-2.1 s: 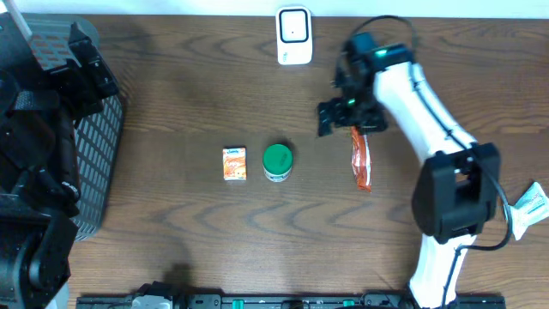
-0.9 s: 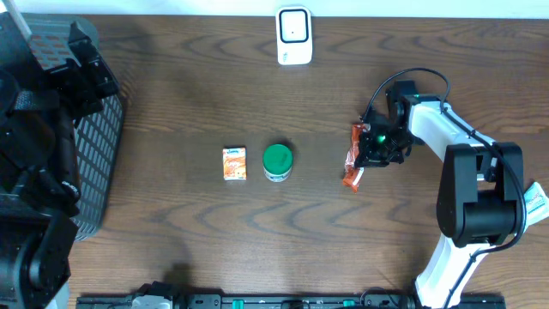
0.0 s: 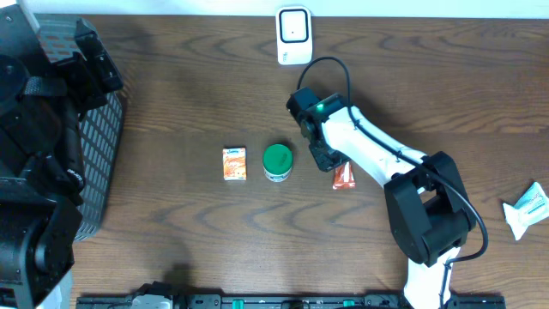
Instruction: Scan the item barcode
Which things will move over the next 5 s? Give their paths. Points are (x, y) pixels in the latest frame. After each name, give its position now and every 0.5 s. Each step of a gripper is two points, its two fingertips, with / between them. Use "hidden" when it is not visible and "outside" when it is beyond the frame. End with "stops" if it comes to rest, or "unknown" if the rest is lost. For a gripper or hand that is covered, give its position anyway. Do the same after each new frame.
red snack bar: (345, 157) (343, 154) (343, 154) (343, 154) (328, 175) (327, 181) (327, 182) (327, 183) (330, 186) stops
robot's right gripper: (344, 156)/(344, 156) (333, 173)/(354, 163) (351, 124)/(351, 124) (346, 128)/(346, 128) (320, 161)/(320, 161) (307, 160)/(307, 160) (307, 187)/(307, 187) (305, 197)/(305, 197) (299, 170)/(299, 170) (307, 187)/(307, 187) (304, 165)/(304, 165)

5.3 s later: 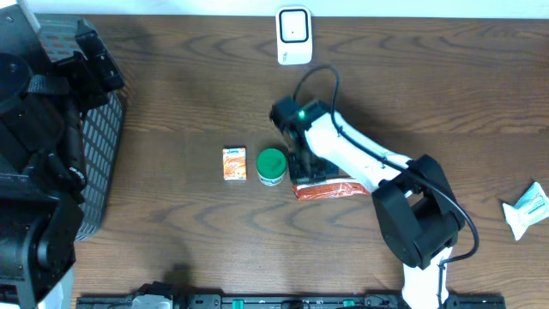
robot's left gripper: (7, 57)/(82, 29) (7, 57)/(82, 29) (7, 57)/(82, 29) (10, 56)/(85, 29) (12, 55)/(87, 28) (12, 55)/(87, 28) (12, 55)/(87, 28) (13, 55)/(88, 28) (13, 55)/(88, 28) (32, 45)/(103, 22) (31, 46)/(103, 22)
robot's right gripper: (314, 182)/(314, 182) (316, 190)/(316, 190) (320, 183)/(320, 183) (330, 192)/(340, 192) (316, 174)/(355, 175) (344, 184)/(377, 195) (344, 186)/(373, 203) (339, 188)/(339, 188) (340, 186)/(344, 189) (310, 146)/(343, 157) (315, 152)/(343, 169)

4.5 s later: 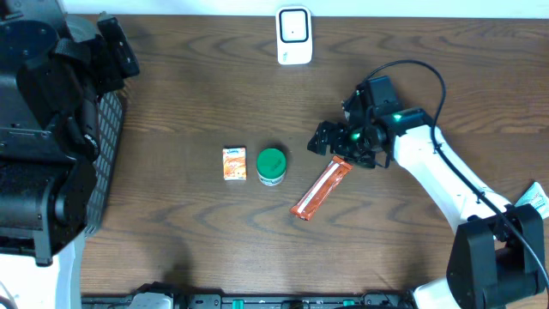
red snack bar: (322, 188) (322, 188) (322, 188) (322, 188) (322, 188) (333, 198) (322, 169) (311, 117) (283, 89) (228, 76) (181, 105)
robot's right gripper: (310, 146)/(343, 157) (315, 152)/(343, 169) (316, 164)/(338, 175) (316, 172)/(337, 181) (315, 178)/(336, 187) (330, 198)/(331, 198) (326, 178)/(326, 178) (311, 112)/(311, 112) (280, 84)/(280, 84) (233, 76)/(233, 76) (171, 111)/(171, 111)

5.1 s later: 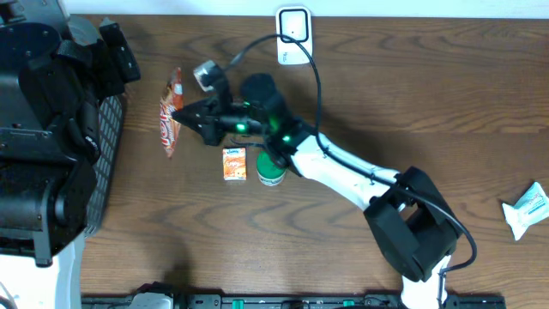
red snack bar: (172, 112) (209, 85) (242, 40) (275, 4) (300, 9) (311, 21) (349, 42) (387, 64) (455, 106) (516, 152) hidden
robot's right gripper: (176, 116)/(176, 116) (215, 93)/(215, 93) (263, 44)/(263, 44) outside (304, 8)/(304, 8) (310, 19)/(310, 19) (317, 14)/(317, 14) (357, 17)/(357, 17) (465, 99)/(465, 99) (533, 168)/(534, 170) (496, 93)/(527, 125)

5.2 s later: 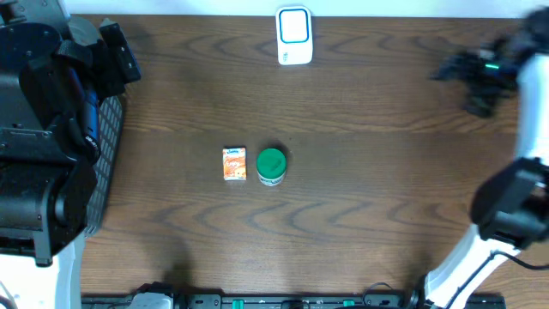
green-lidded jar: (271, 167) (271, 167) (271, 167) (271, 166) (269, 163) (266, 156) (268, 139) stops
robot's right gripper: (425, 75)/(454, 102) (271, 121)/(308, 143) (253, 132)/(273, 167) (253, 143)/(264, 179) (253, 144)/(263, 176) (251, 132)/(265, 164) (247, 122)/(270, 151) (263, 123)/(291, 143) (292, 122)/(300, 127) (296, 117)/(296, 117) (291, 124)/(291, 124)

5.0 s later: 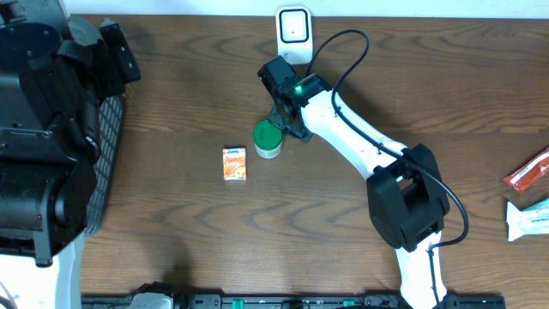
green-lidded jar: (268, 139) (265, 139) (255, 136) (249, 128) (248, 121) (252, 117) (253, 117) (253, 117) (253, 117) (255, 118) (261, 121)
robot's right gripper: (291, 125)/(291, 125) (283, 139)/(283, 139) (266, 148)/(266, 148) (237, 134)/(238, 135) (214, 116)/(229, 119) (218, 127)/(259, 114) (228, 118)/(266, 102) (237, 101)/(274, 87) (232, 114)/(266, 100) (239, 117)/(264, 106) (255, 132)/(276, 124)

